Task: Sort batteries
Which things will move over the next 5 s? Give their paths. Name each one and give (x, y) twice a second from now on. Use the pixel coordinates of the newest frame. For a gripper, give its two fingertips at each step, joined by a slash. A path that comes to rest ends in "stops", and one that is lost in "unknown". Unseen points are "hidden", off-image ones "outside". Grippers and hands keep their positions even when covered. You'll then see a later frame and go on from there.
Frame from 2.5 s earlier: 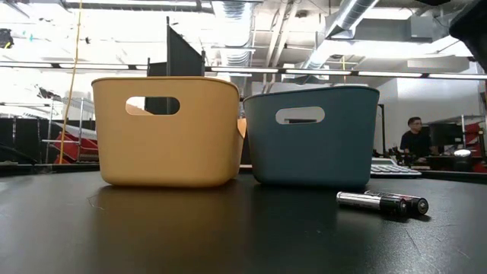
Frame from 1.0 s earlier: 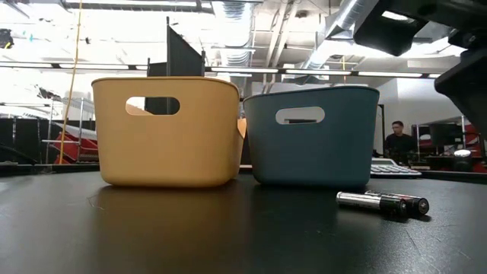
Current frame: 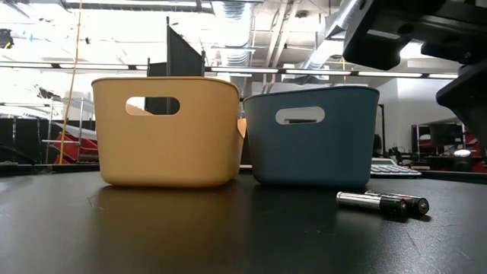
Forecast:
silver and black battery: hidden hidden hidden hidden (482, 221) (464, 211) (419, 145) (325, 93) (284, 51) (308, 63) (312, 81)
right gripper: outside outside outside outside (484, 227)/(485, 228) (466, 227)/(479, 227) (390, 151)/(431, 146) (310, 96)/(334, 97) (279, 54)/(293, 57) (304, 65)/(314, 67) (310, 86)/(320, 87)

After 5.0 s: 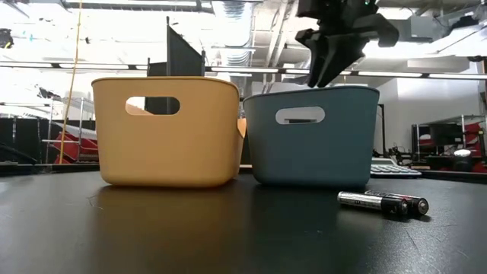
silver and black battery: (396, 202) (396, 202) (396, 202) (396, 202) (396, 202) (396, 202) (396, 202) (407, 202) (419, 202) (428, 202) (428, 202)
right gripper: (310, 86)/(320, 87) (307, 49)/(322, 43) outside outside (370, 152)/(380, 160) (368, 165)/(381, 171) (365, 178)/(383, 182) (371, 190)/(388, 194) (377, 200)/(393, 204) (384, 201)/(397, 205) (385, 201)/(398, 205)
left gripper: outside outside outside outside (157, 14)/(162, 15) (155, 17)/(160, 19) (153, 21)/(157, 22) stops

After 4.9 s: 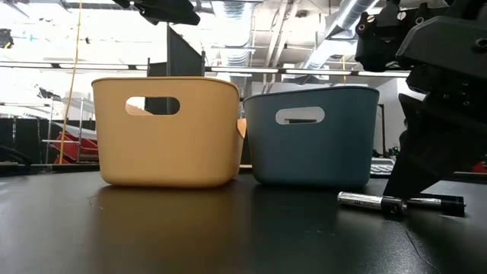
silver and black battery: (428, 202) (428, 202) (422, 198) (422, 201) (425, 206) (424, 206) (424, 206) (423, 205) (419, 203) (415, 195) (404, 177)
right gripper: (385, 201)/(398, 205) (386, 201)/(398, 205) (382, 187)/(391, 192) (372, 165)/(381, 170) (389, 173)/(402, 186) (412, 196)/(429, 217) (413, 198)/(428, 215) (413, 200)/(425, 214) (410, 202)/(421, 213) (407, 193)/(415, 204) (404, 170)/(413, 177)

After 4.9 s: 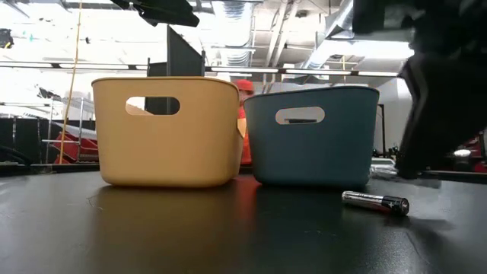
silver and black battery: (405, 177) (403, 179) (401, 181) (409, 182) (419, 181) (428, 181) (434, 182) (436, 181) (438, 181) (440, 181) (442, 182)
dark blue plastic basket: (312, 137) (312, 137) (312, 137) (312, 136) (313, 136) (316, 139) (321, 146) stops
right gripper: (399, 170)/(407, 178) (426, 167)/(435, 174) (453, 164)/(462, 170) (438, 170)/(447, 173) (413, 177)/(422, 179) (401, 181)/(409, 181) (408, 179)/(418, 179) (419, 174)/(429, 175) (430, 170)/(441, 171) (433, 173)/(443, 173) (431, 182)/(438, 179)

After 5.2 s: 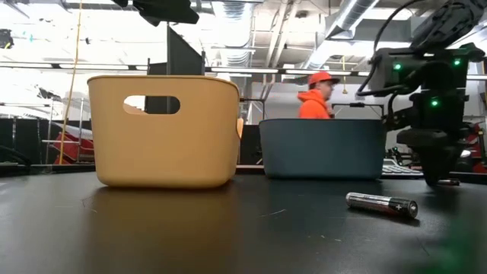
silver and black battery: (443, 182) (440, 182) (437, 182) (435, 183) (431, 182) (419, 177) (403, 165) (381, 142) (356, 118) (335, 101) (333, 104)
right gripper: (431, 185)/(437, 181) (435, 185)/(440, 184) (439, 185)/(444, 187) (441, 185)/(446, 189) (437, 184)/(442, 188) (425, 180)/(430, 183) (410, 168)/(413, 171) (384, 146)/(388, 149) (356, 121)/(360, 124) (334, 104)/(338, 107) (331, 106)/(336, 109)

